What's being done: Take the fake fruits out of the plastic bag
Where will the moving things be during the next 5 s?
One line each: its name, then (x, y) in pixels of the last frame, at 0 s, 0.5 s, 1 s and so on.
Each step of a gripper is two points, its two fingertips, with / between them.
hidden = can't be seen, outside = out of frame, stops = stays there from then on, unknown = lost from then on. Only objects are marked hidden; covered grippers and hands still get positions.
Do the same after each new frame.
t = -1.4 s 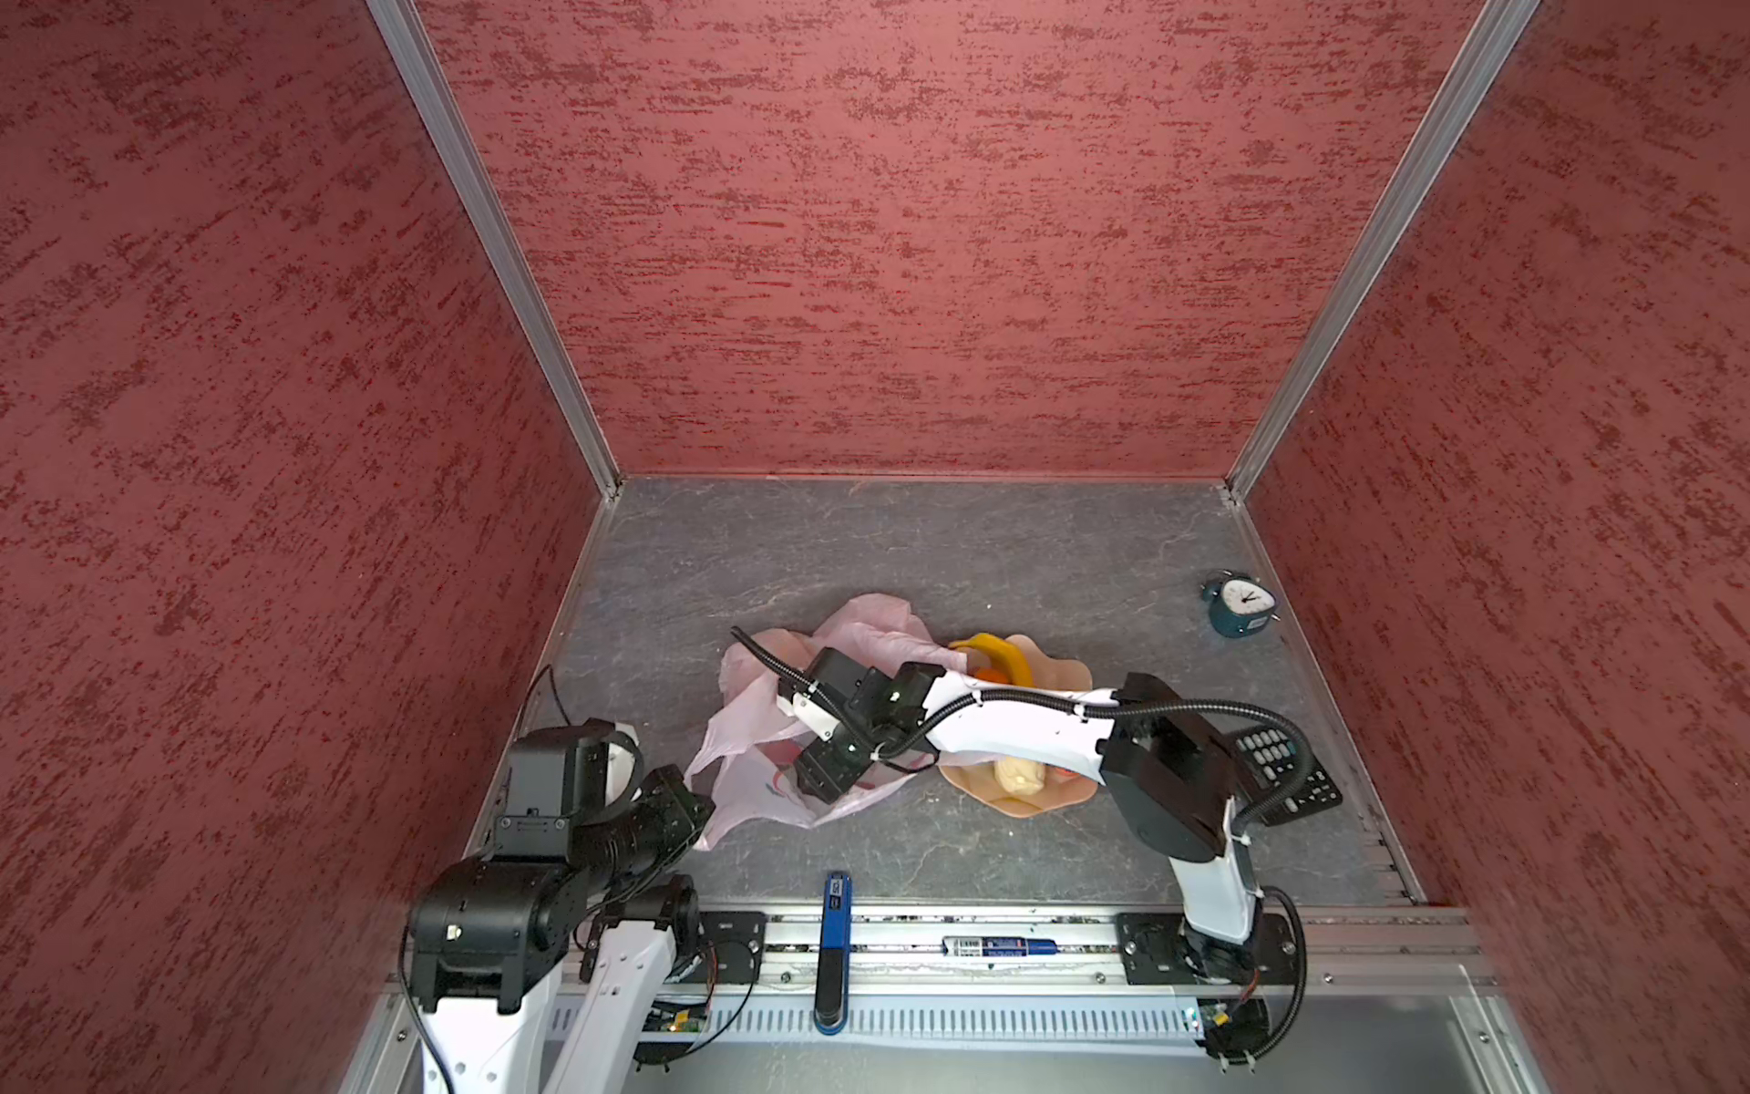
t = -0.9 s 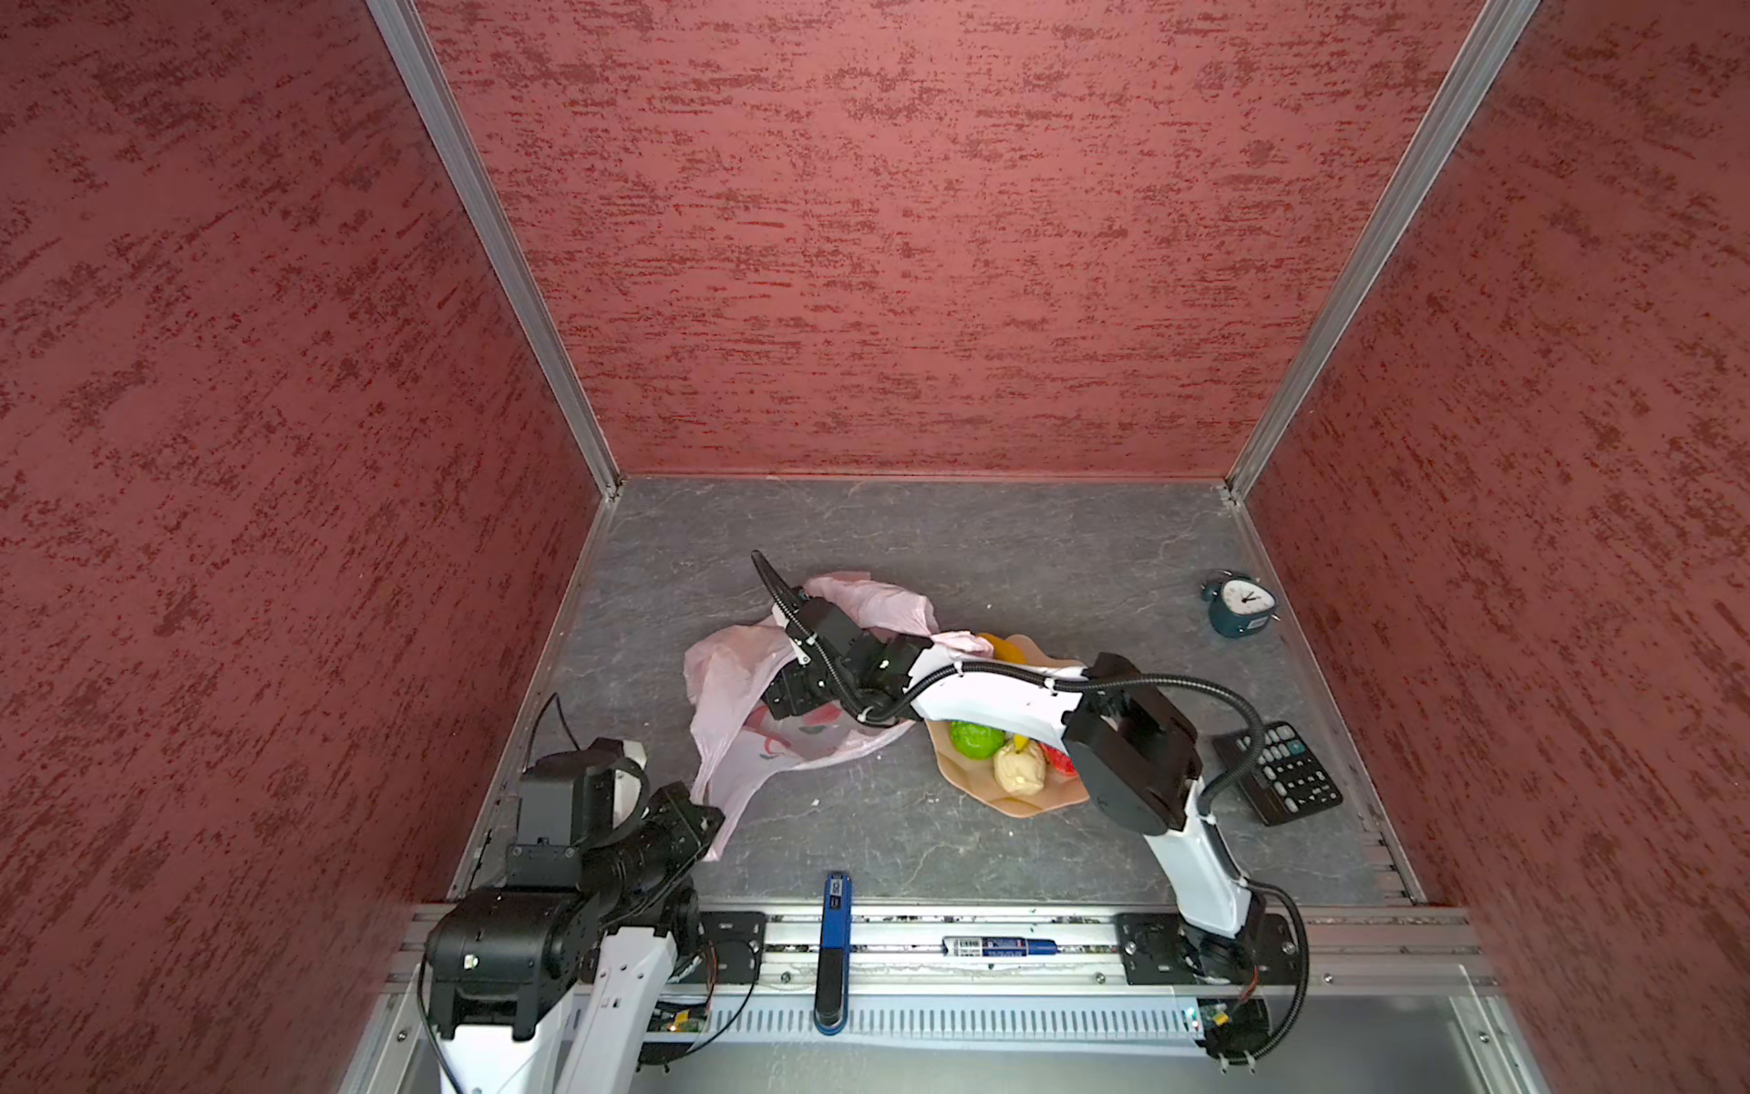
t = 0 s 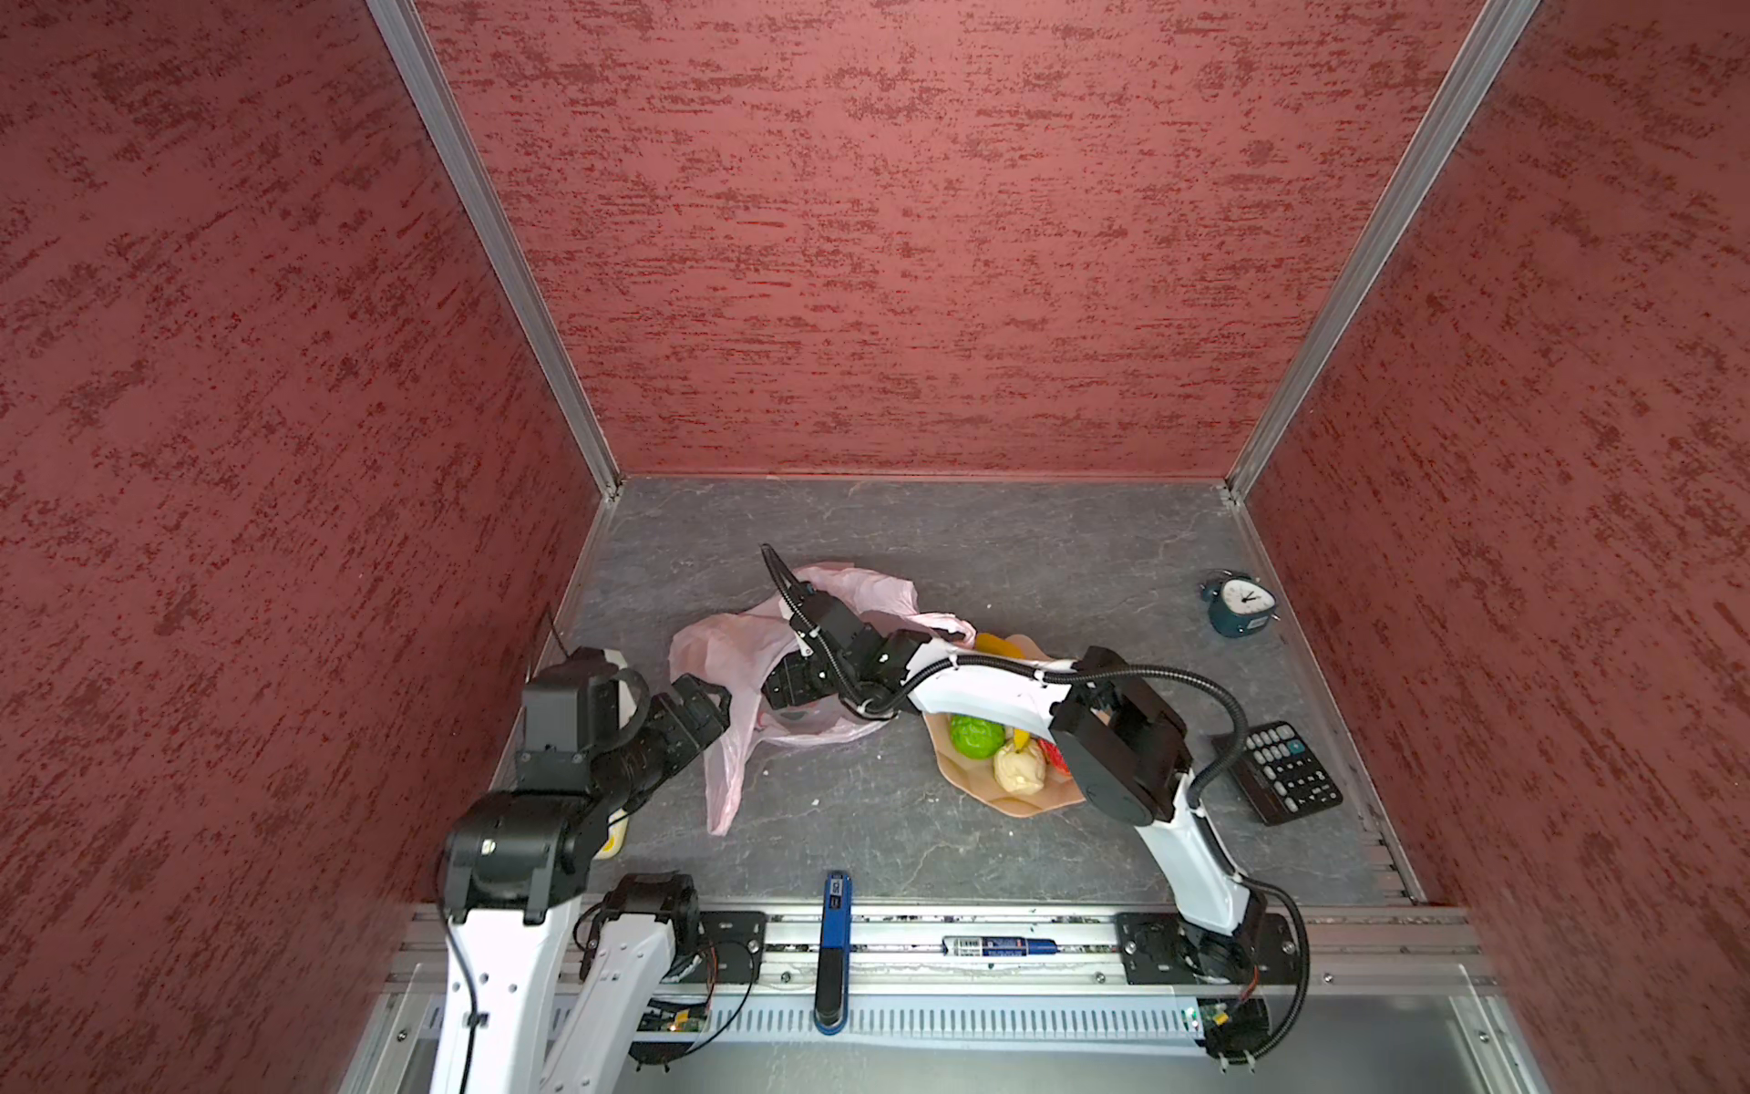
pink plastic bag: (796, 667) (798, 667) (796, 662) (798, 654) (795, 657) (793, 659) (791, 656) (783, 642) (790, 622) (799, 602) (806, 584)
robot's left gripper: (671, 744)/(726, 694) (689, 659)/(729, 617) (718, 602)/(718, 602) (737, 608)/(737, 608) (744, 690)/(744, 689) (745, 693)/(745, 693) (740, 687)/(740, 687) (723, 666)/(723, 665) (721, 613)/(722, 613) (719, 608)/(724, 602) (713, 570)/(731, 548)
robot's right gripper: (756, 683)/(805, 668) (755, 683)/(803, 668) (755, 681)/(803, 666) (757, 662)/(805, 651) (753, 655)/(804, 641) (755, 668)/(806, 652) (780, 671)/(801, 663) (806, 640)/(832, 630) (940, 658)/(969, 653) (952, 697)/(981, 691) (939, 693)/(995, 682)

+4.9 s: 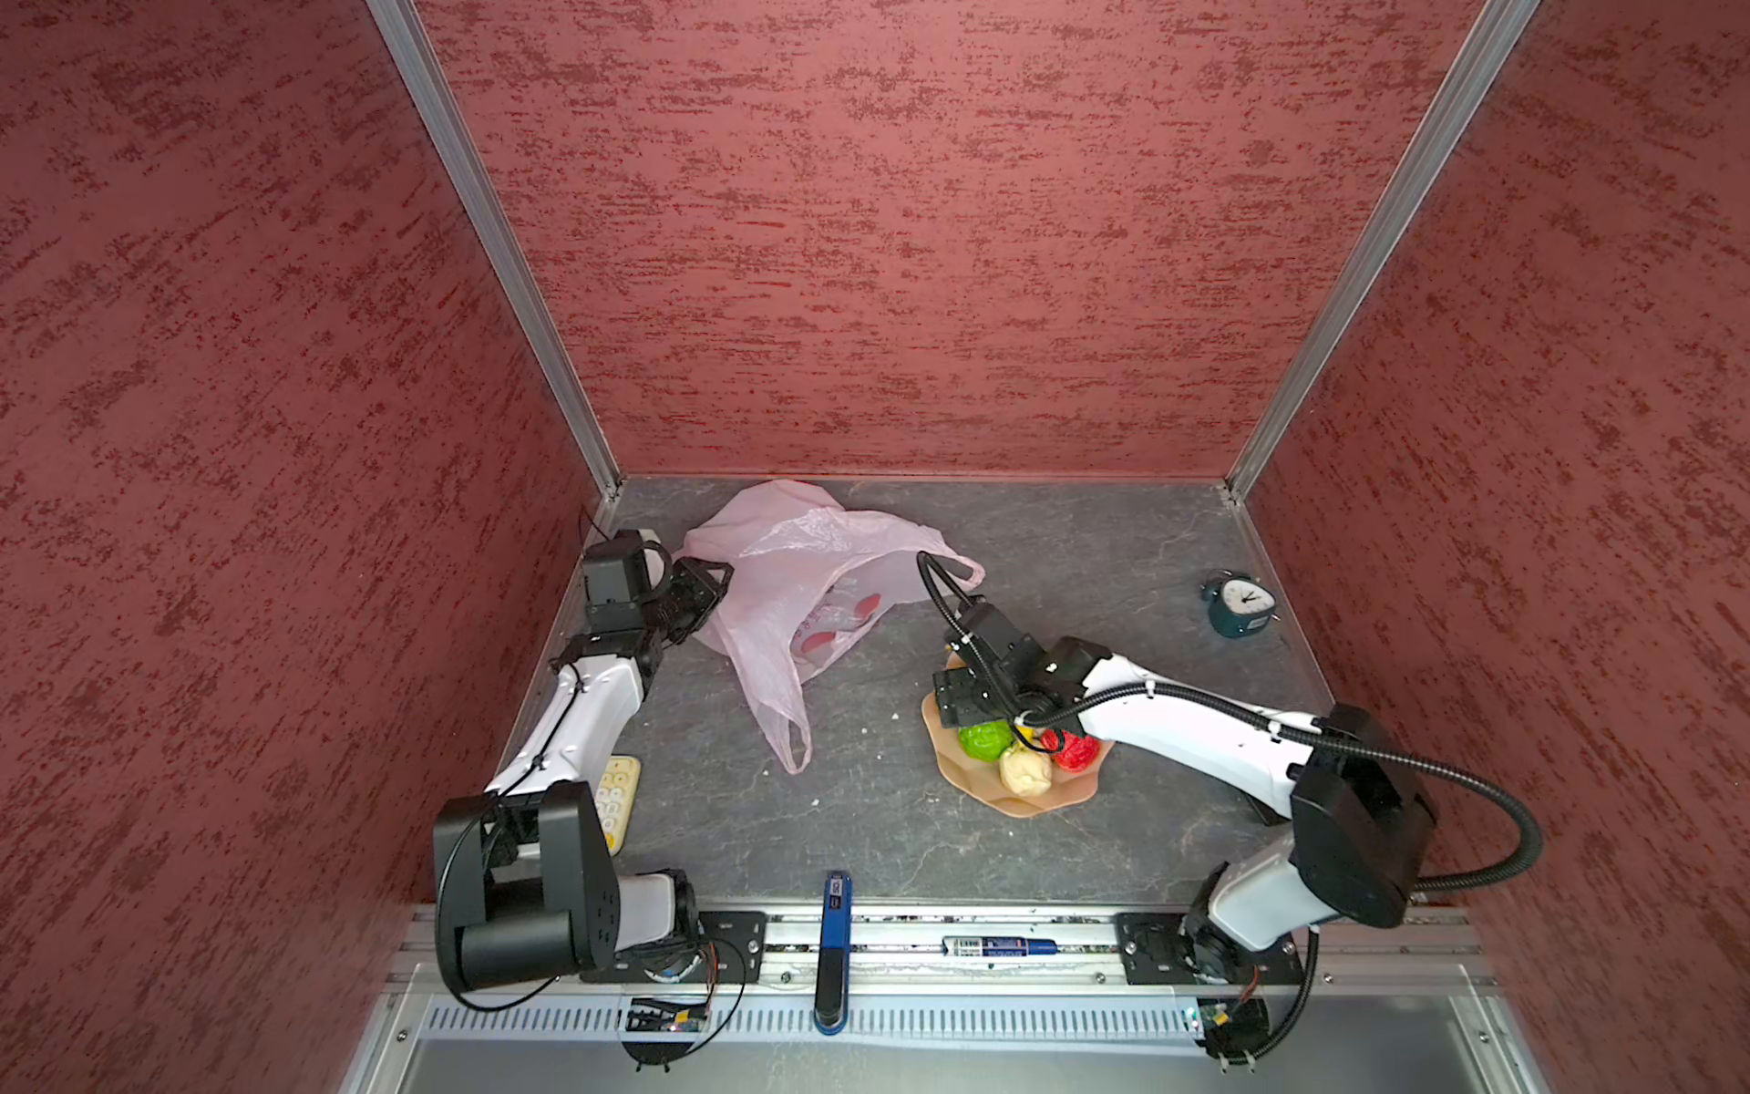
robot's left gripper: (718, 582)/(730, 566) (686, 566)/(725, 527) (632, 644)/(685, 600) (637, 648)/(701, 623) (653, 621)/(716, 605) (675, 611)/(737, 602) stops
robot's right gripper: (938, 699)/(992, 687) (1010, 606)/(1072, 611) (1157, 601)/(1225, 633) stops

